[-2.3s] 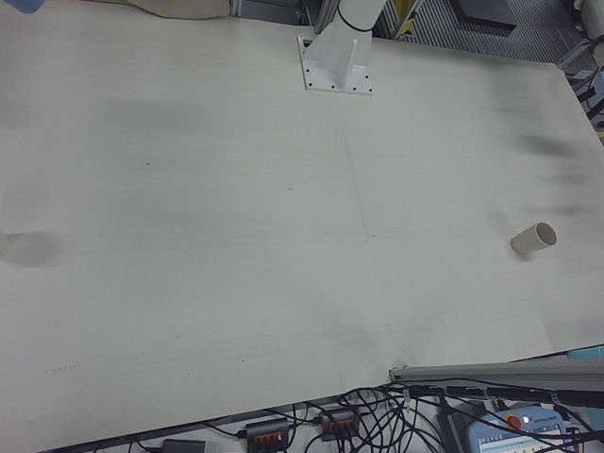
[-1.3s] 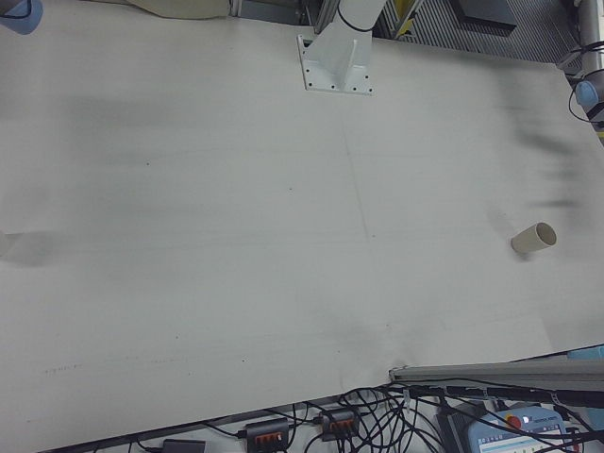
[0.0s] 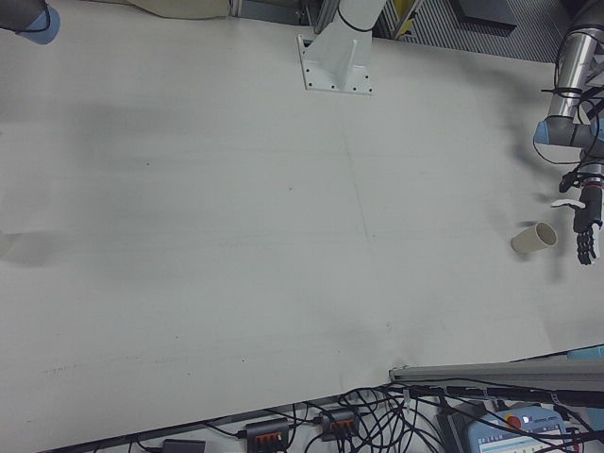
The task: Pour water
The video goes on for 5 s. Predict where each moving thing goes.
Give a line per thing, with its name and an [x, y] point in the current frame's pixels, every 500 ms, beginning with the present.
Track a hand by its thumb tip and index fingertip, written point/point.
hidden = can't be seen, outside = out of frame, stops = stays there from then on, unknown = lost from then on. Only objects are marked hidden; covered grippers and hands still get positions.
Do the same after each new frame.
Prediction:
beige paper cup: [533, 238] [533, 238] [533, 238] [532, 238] [534, 234] [537, 230] [539, 227] [540, 226] stops
right robot hand: [551, 205]/[595, 261] [535, 213]/[574, 269] [529, 217]/[557, 268] [525, 221]/[542, 264] [526, 220]/[540, 255] [527, 217]/[541, 246] [528, 214]/[542, 237] [530, 213]/[544, 235] stops

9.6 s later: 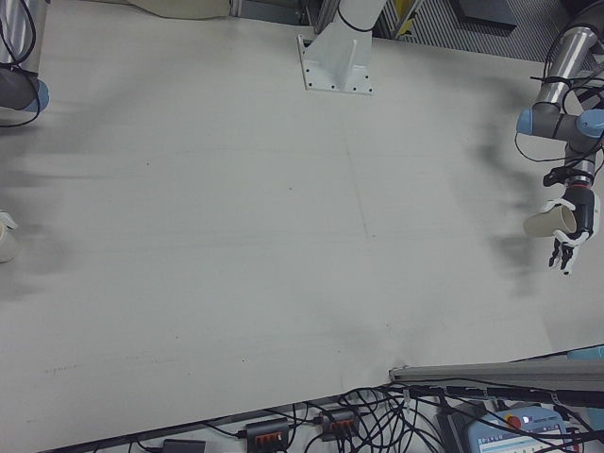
off-white paper cup: [3, 243] [2, 243] [2, 243] [2, 243] [2, 243] [3, 243] [3, 243] [3, 244] [4, 245] [3, 233] [3, 222]
left robot hand: [16, 227]/[0, 264] [16, 227]/[0, 264] [15, 226]/[0, 264] [13, 219]/[0, 264] [9, 207]/[0, 263] [6, 196]/[0, 263] [8, 203]/[0, 264] [13, 218]/[0, 265] [18, 232]/[0, 266] [19, 224]/[0, 252] [21, 216]/[0, 238]

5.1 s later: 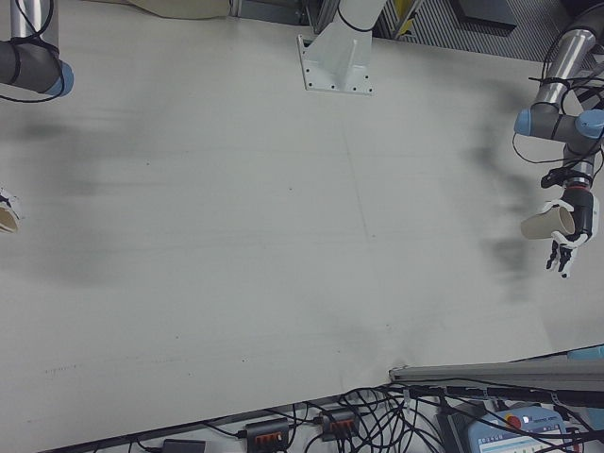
beige paper cup: [547, 224] [531, 228] [479, 220] [438, 214] [410, 213] [383, 211] [425, 218] [471, 225] [499, 225] [526, 226] [540, 229]
off-white paper cup: [3, 221] [26, 172] [110, 135] hidden hidden hidden hidden [130, 55] hidden hidden hidden
left robot hand: [21, 215]/[0, 236] [64, 178]/[26, 190] [135, 122]/[123, 149] [219, 117]/[227, 145] [308, 149]/[323, 166] [396, 182]/[419, 188] [267, 103]/[288, 125] [127, 19]/[144, 59] outside outside outside
right robot hand: [540, 211]/[552, 233] [523, 215]/[534, 239] [470, 205]/[477, 229] [432, 199]/[437, 222] [410, 196]/[417, 220] [388, 194]/[398, 218] [424, 201]/[432, 226] [464, 209]/[470, 234] [490, 211]/[498, 235] [517, 213]/[527, 236] [530, 217]/[541, 238]

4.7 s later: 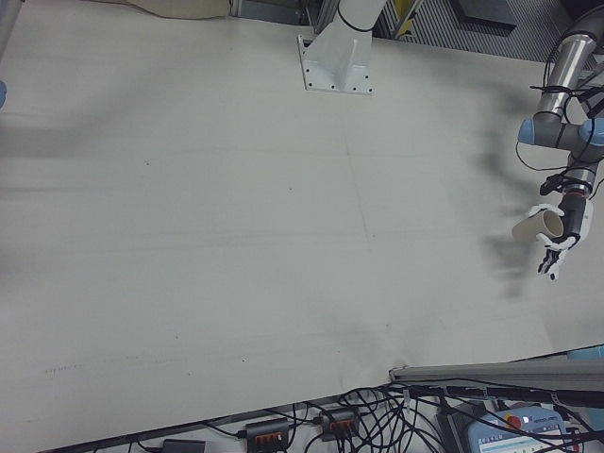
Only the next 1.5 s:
beige paper cup: [537, 226] [541, 230] [546, 234] [550, 242]
right robot hand: [528, 214]/[538, 236] [532, 219]/[543, 240] [537, 223]/[548, 244] [539, 230]/[567, 266]

